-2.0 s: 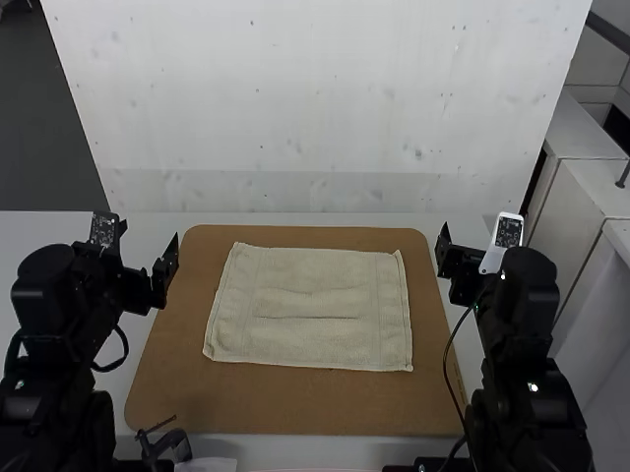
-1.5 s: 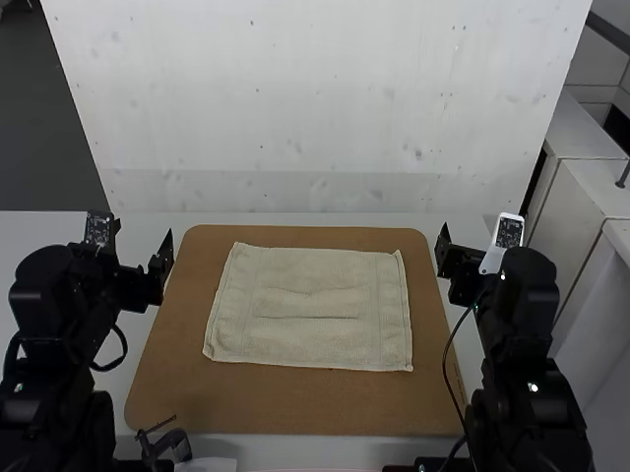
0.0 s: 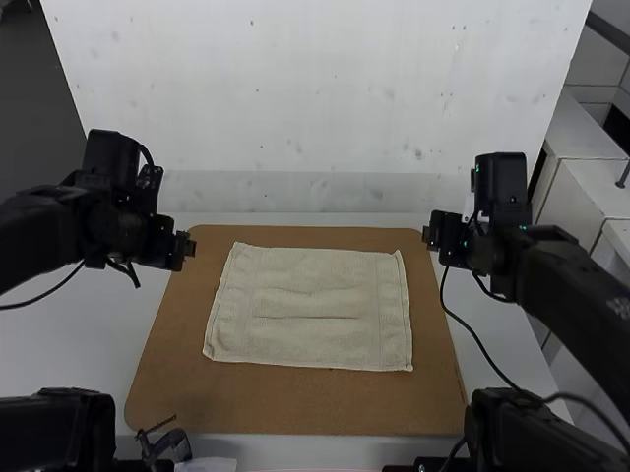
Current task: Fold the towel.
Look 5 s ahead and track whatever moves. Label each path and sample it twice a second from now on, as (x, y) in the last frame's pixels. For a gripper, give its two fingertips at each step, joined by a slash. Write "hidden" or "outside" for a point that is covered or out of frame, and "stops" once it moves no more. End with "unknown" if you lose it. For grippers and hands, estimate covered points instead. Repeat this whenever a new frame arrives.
beige towel: (311, 307) (311, 306) (312, 306) (312, 305) (312, 305) (312, 305) (312, 305) (312, 288) (311, 276) (309, 278) (309, 290)
left gripper: (188, 254)/(191, 254) (195, 253)/(198, 253) (202, 252)/(205, 252) (210, 258)/(216, 259) (215, 253)/(239, 261) (220, 254)/(247, 260) (230, 255)/(242, 257) (232, 226)/(235, 227) (222, 216)/(225, 217) (212, 234)/(215, 234) (208, 264)/(211, 264)
right gripper: (425, 240)/(428, 241) (414, 251)/(422, 253) (402, 261)/(416, 265) (400, 263)/(404, 264) (400, 263)/(404, 264) (400, 263)/(404, 264) (400, 263)/(404, 264) (396, 237)/(399, 238) (393, 225)/(397, 226) (395, 238)/(399, 239) (403, 261)/(407, 262)

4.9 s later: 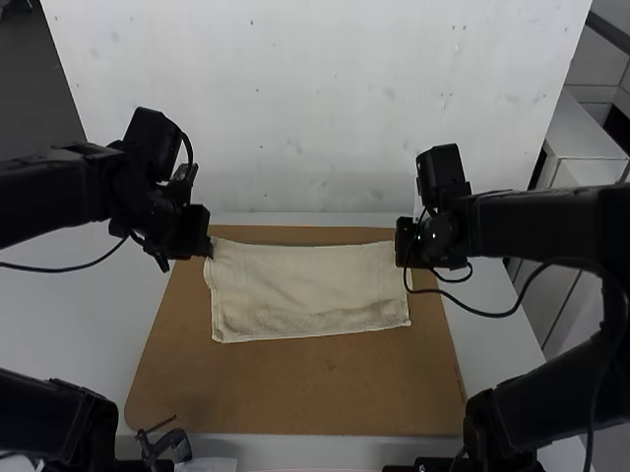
beige towel: (308, 288) (310, 300) (311, 306) (312, 311) (310, 312) (310, 313) (312, 312) (348, 308) (385, 304) (381, 300) (370, 298)
left gripper: (209, 258)/(212, 258) (206, 290)/(209, 290) (208, 304)/(212, 305) (211, 304)/(215, 305) (211, 247)/(215, 247) (210, 232)/(214, 232) (208, 237)/(211, 237) (208, 236)/(211, 236) (208, 229)/(211, 229) stops
right gripper: (403, 260)/(407, 261) (404, 268)/(408, 269) (400, 276)/(404, 277) (398, 282)/(403, 283) (397, 278)/(409, 283) (392, 297)/(415, 302) (396, 303)/(404, 303) (433, 305)/(437, 304) (461, 306)/(465, 305) (416, 285)/(420, 285) (367, 277)/(371, 277)

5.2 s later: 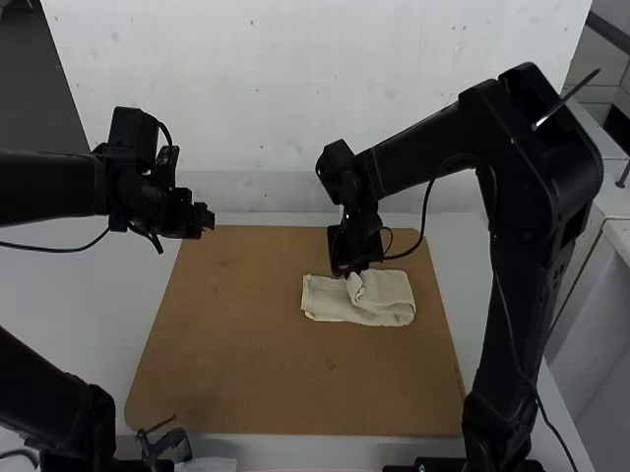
beige towel: (363, 298) (352, 298) stops
left gripper: (210, 228)/(213, 228) (210, 227)/(213, 227) (209, 225)/(212, 225) (209, 226)/(212, 226) (210, 229)/(213, 229) (210, 227)/(213, 227) (209, 228)/(212, 228) (208, 230)/(211, 230) (208, 231)/(211, 231) (209, 229)/(212, 229) (201, 213)/(204, 213)
right gripper: (345, 277)/(349, 277) (320, 282)/(324, 281) (320, 276)/(343, 276) (328, 283)/(341, 284) (311, 300)/(316, 300) (297, 297)/(302, 297) (321, 268)/(326, 268) (368, 225)/(371, 226) (411, 206)/(414, 206) (445, 211)/(447, 211) (461, 207)/(463, 207)

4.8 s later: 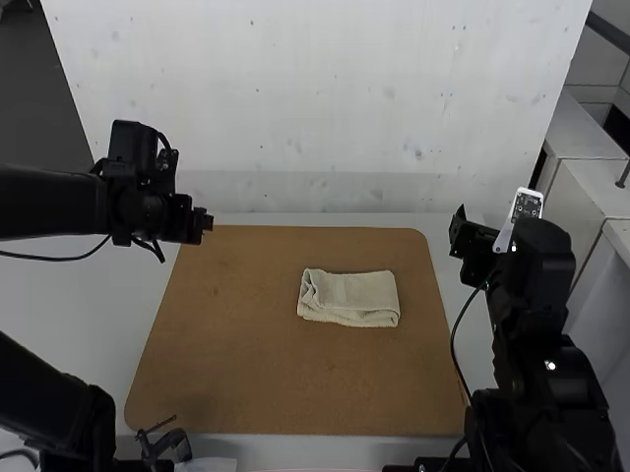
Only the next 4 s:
left gripper: (209, 228)/(212, 228) (188, 190)/(191, 190) (160, 163)/(163, 163) (102, 140)/(104, 140) (133, 178)/(135, 178) (156, 211)/(158, 211) (170, 235)/(172, 235) stops
right gripper: (462, 205)/(464, 205) (461, 210)/(463, 210) (459, 217)/(461, 217) (458, 218)/(460, 218) (458, 213)/(460, 213) (456, 215)/(458, 215) (450, 221)/(452, 221) (443, 221)/(445, 221) (443, 221)/(445, 221)

